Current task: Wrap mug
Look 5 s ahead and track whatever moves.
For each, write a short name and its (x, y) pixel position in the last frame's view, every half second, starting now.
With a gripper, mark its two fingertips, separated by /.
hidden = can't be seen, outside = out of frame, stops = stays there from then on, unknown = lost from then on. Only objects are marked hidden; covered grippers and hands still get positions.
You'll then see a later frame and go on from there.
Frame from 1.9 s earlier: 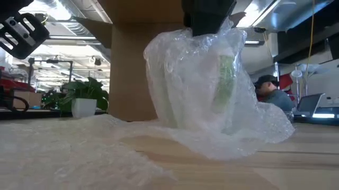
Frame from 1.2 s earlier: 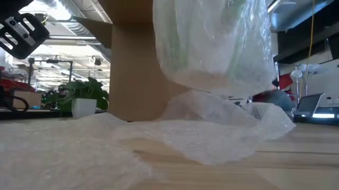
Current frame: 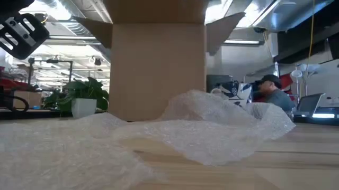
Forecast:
left gripper: (32, 2)/(36, 46) (36, 11)/(38, 49) (40, 20)/(41, 51) (67, 34)/(59, 58) (102, 46)/(83, 66) (110, 36)/(91, 59) (110, 35)/(91, 59) (111, 33)/(91, 59) (108, 37)/(90, 61) (108, 37)/(90, 61) (95, 28)/(82, 58)

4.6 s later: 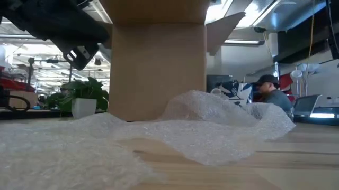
blue and white mug: (235, 101) (235, 101) (235, 101) (235, 101) (235, 101) (235, 101) (235, 101) (235, 101) (238, 100) (246, 93) (251, 59)
left gripper: (108, 36)/(90, 61) (92, 25)/(81, 57) (81, 13)/(76, 52) (76, 7)/(74, 49) (104, 23)/(86, 56) (122, 34)/(94, 61) (121, 33)/(94, 61) (119, 37)/(92, 62) (119, 38)/(92, 63) (119, 38)/(92, 63) (117, 40)/(86, 68)
right gripper: outside outside (237, 21)/(270, 16) (267, 66)/(303, 69) (277, 68)/(311, 68) (262, 69)/(283, 68) (245, 77)/(260, 73) (236, 85)/(243, 86) (240, 94)/(243, 94) (247, 88)/(250, 87) (255, 47)/(257, 47)

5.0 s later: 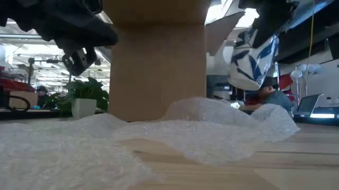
blue and white mug: (251, 59) (227, 69) (209, 71) (222, 89) (267, 85) (248, 75) (210, 64) (197, 68) (199, 80) (197, 84) (196, 87)
bubble wrap sheet: (137, 142) (137, 142) (138, 142) (141, 135) (161, 127) (168, 135) (171, 146) (172, 150) stops
left gripper: (117, 40)/(86, 68) (81, 45)/(48, 73) (73, 117)/(61, 117) (92, 126)/(88, 125) (119, 125)/(117, 123) (113, 92)/(98, 95) (99, 51)/(67, 60) (73, 39)/(36, 50) (39, 46)/(5, 57) (31, 51)/(2, 65) (28, 53)/(0, 69)
right gripper: (255, 47)/(257, 47) (233, 55)/(236, 54) (213, 58)/(216, 57) (227, 81)/(230, 79) (277, 76)/(279, 75) (258, 63)/(259, 61) (218, 48)/(219, 48) (203, 51)/(204, 50) (205, 64)/(206, 63) (202, 62)/(202, 61) (204, 58)/(199, 58)

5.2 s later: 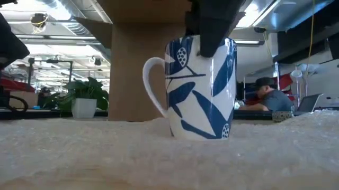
bubble wrap sheet: (172, 150) (172, 150) (172, 150) (172, 150) (172, 150) (172, 150) (172, 150) (172, 150) (177, 148) (180, 146) (172, 150)
left gripper: (28, 53)/(0, 69) (25, 52)/(0, 68) (13, 51)/(0, 68) (20, 53)/(5, 69) (54, 65)/(32, 78) (87, 76)/(59, 86) (103, 78)/(71, 91) (94, 71)/(64, 91) (90, 68)/(62, 89) (82, 64)/(59, 86) (75, 61)/(56, 85)
right gripper: (207, 56)/(198, 56) (204, 0)/(186, 4) outside outside outside outside outside outside outside (313, 80)/(331, 82) (272, 86)/(314, 88)

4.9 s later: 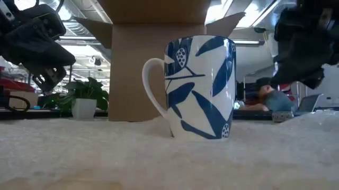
bubble wrap sheet: (172, 150) (172, 150) (176, 148) (191, 136) (188, 137) (172, 150) (172, 150) (172, 150) (172, 150) (180, 146) (187, 137)
left gripper: (75, 61)/(56, 85) (75, 63)/(56, 86) (74, 64)/(56, 86) (69, 59)/(53, 83) (61, 53)/(48, 80) (53, 51)/(43, 79) stops
right gripper: (272, 86)/(314, 88) outside outside (307, 61)/(317, 61) (277, 60)/(301, 57) (273, 96)/(323, 87) outside outside outside (336, 82)/(338, 82) (334, 59)/(338, 59)

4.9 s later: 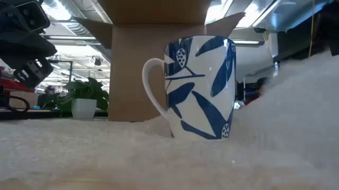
blue and white mug: (197, 88) (197, 88) (197, 88) (197, 88) (197, 88) (198, 86) (198, 85) (198, 86) (197, 86) (195, 86) (180, 83)
bubble wrap sheet: (188, 139) (185, 129) (166, 118) (168, 118) (167, 118) (167, 120) (167, 121) (167, 122) (167, 122) (166, 122) (143, 108)
left gripper: (56, 51)/(43, 79) (56, 51)/(43, 79) (52, 50)/(41, 79) (49, 48)/(39, 79) (51, 53)/(38, 80) (51, 61)/(35, 85) (52, 72)/(35, 91) (58, 86)/(41, 98) (66, 99)/(49, 104) (87, 7)/(74, 33) (93, 0)/(77, 21)
right gripper: (334, 59)/(338, 59) outside (167, 35)/(171, 36) outside (153, 29)/(157, 31) (150, 39)/(154, 42) (147, 47)/(151, 49) (144, 49)/(148, 51) (139, 51)/(144, 53) (136, 53)/(140, 55) (117, 53)/(121, 55)

